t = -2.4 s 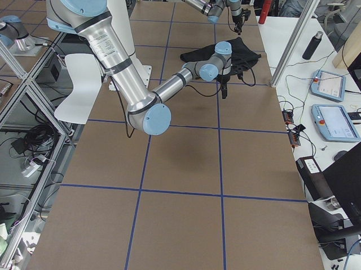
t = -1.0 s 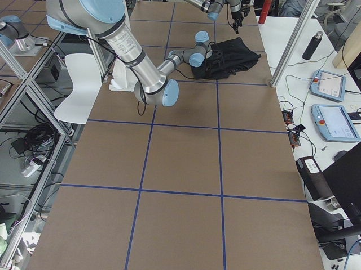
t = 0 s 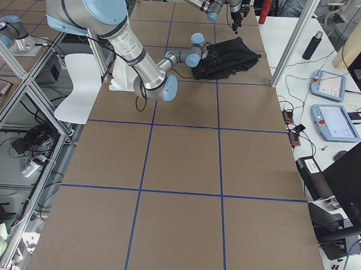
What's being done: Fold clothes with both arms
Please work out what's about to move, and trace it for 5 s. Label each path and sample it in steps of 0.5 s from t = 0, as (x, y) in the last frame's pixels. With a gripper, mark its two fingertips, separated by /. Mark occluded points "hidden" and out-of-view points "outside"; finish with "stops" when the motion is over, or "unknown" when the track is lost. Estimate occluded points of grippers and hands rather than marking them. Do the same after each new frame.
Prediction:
black garment: (224, 59) (224, 59) (221, 60) (212, 63) (203, 66) (199, 67) stops
robot's right gripper: (208, 69)/(206, 77) (207, 72)/(207, 76) (206, 72)/(206, 73) (190, 71)/(190, 71) (176, 73)/(176, 73) (173, 73)/(173, 74) (178, 70)/(178, 77) (189, 62)/(190, 70) (198, 59)/(199, 65) (200, 65)/(201, 68) (200, 67)/(201, 69)

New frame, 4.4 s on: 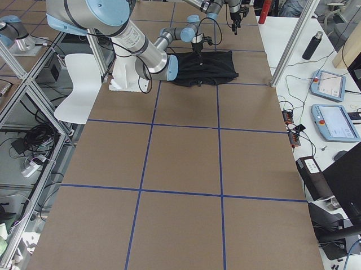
robot's right gripper: (199, 63)/(201, 67) (200, 66)/(201, 69) (201, 67)/(201, 68) (205, 68)/(205, 68) (203, 76)/(203, 76) (200, 79)/(202, 82) (200, 69)/(203, 76) (184, 66)/(186, 72) (179, 71)/(181, 76) stops

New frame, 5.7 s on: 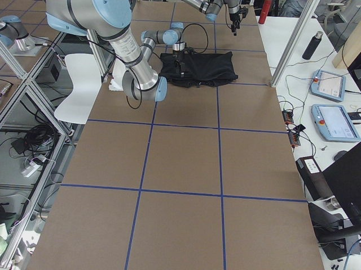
robot's right gripper: (178, 74)/(182, 78) (181, 72)/(183, 76) (181, 75)/(182, 77) (181, 76)/(182, 78) (181, 75)/(182, 76) (181, 76)/(181, 76) (180, 81)/(180, 81) (177, 81)/(178, 82) (174, 75)/(177, 80) stops

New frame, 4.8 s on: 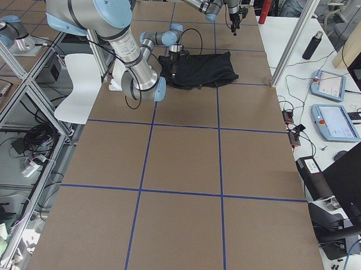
robot's left gripper: (238, 30)/(235, 36) (238, 30)/(235, 36) (238, 30)/(235, 36) (238, 30)/(235, 36) (231, 33)/(230, 37) (212, 37)/(212, 40) (191, 40)/(192, 42) (173, 49)/(175, 51) (164, 53)/(166, 56) (161, 57)/(162, 59) (161, 59)/(162, 59)
robot's right gripper: (172, 73)/(173, 78) (175, 75)/(177, 80) (174, 77)/(177, 81) (177, 77)/(181, 82) (189, 73)/(191, 80) (189, 77)/(188, 87) (187, 76)/(183, 87) (185, 74)/(181, 85) stops

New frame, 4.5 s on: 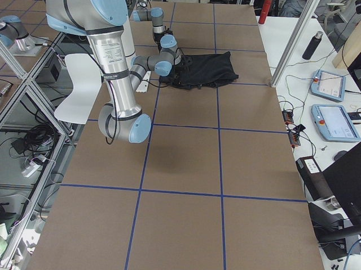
black garment: (197, 71) (197, 71) (197, 71) (197, 71) (197, 71) (197, 71) (198, 71) (196, 71) (189, 74) (187, 75) (191, 75)
robot's left gripper: (161, 57)/(162, 59) (161, 58)/(162, 59) (161, 58)/(161, 58) (161, 58)/(161, 58) (161, 58)/(161, 58) (161, 58)/(161, 58) (161, 58)/(161, 58) (160, 56)/(160, 56) (152, 46)/(152, 46) (154, 42)/(154, 42) (171, 46)/(171, 46)
robot's right gripper: (184, 73)/(180, 84) (183, 73)/(179, 84) (178, 74)/(175, 85) (178, 75)/(174, 85) (176, 77)/(172, 87) (174, 79)/(171, 87) (173, 82)/(172, 83) (174, 79)/(174, 80) (161, 76)/(161, 76) (159, 74)/(159, 75) (178, 69)/(178, 70)

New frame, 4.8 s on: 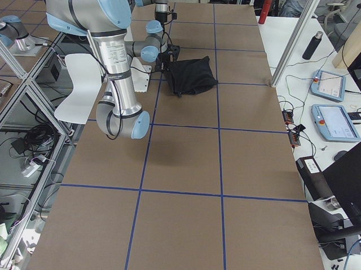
black garment: (189, 75) (193, 74) (196, 74) (201, 75) (205, 76) stops
robot's left gripper: (162, 43)/(162, 44) (180, 46)/(180, 47) (198, 49)/(198, 49) (206, 54)/(206, 54) (211, 53)/(211, 55) (215, 43)/(214, 49) stops
robot's right gripper: (169, 71)/(168, 72) (189, 68)/(189, 69) (204, 70)/(204, 70) (213, 74)/(213, 75) (220, 78)/(220, 79) (225, 65)/(223, 73) (210, 66)/(209, 74) (206, 76)/(206, 76) (211, 77)/(211, 77) (222, 76)/(222, 76) (217, 69)/(217, 71)

